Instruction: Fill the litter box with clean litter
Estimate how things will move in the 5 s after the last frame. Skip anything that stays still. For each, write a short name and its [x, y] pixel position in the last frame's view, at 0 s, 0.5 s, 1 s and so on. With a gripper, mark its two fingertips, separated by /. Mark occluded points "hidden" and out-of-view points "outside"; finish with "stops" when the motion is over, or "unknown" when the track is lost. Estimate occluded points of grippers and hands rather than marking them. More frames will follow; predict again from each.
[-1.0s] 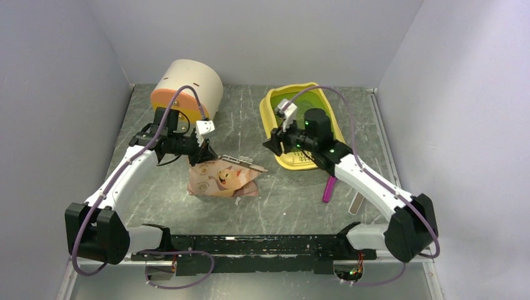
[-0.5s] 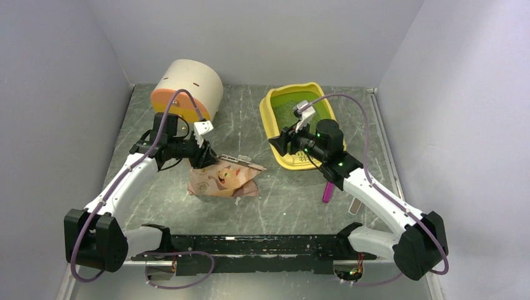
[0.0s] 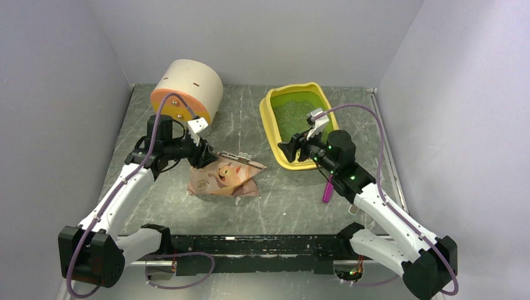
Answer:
robot's left gripper: [213, 150]/[219, 158] [208, 145]/[216, 155] [198, 140]/[210, 151] [180, 137]/[202, 143] [167, 142]/[191, 143] [169, 141]/[192, 138] [168, 143]/[191, 140] [164, 139]/[189, 135] [155, 132]/[181, 127] [150, 127]/[177, 123] [149, 127]/[177, 122]
robot's right gripper: [279, 143]/[293, 135] [274, 151]/[287, 143] [256, 155]/[267, 145] [247, 155]/[258, 143] [246, 152]/[257, 138] [244, 151]/[254, 136] [240, 154]/[246, 145] [251, 142]/[268, 127] [288, 125]/[313, 123] [304, 124]/[331, 125] [308, 123]/[336, 126]

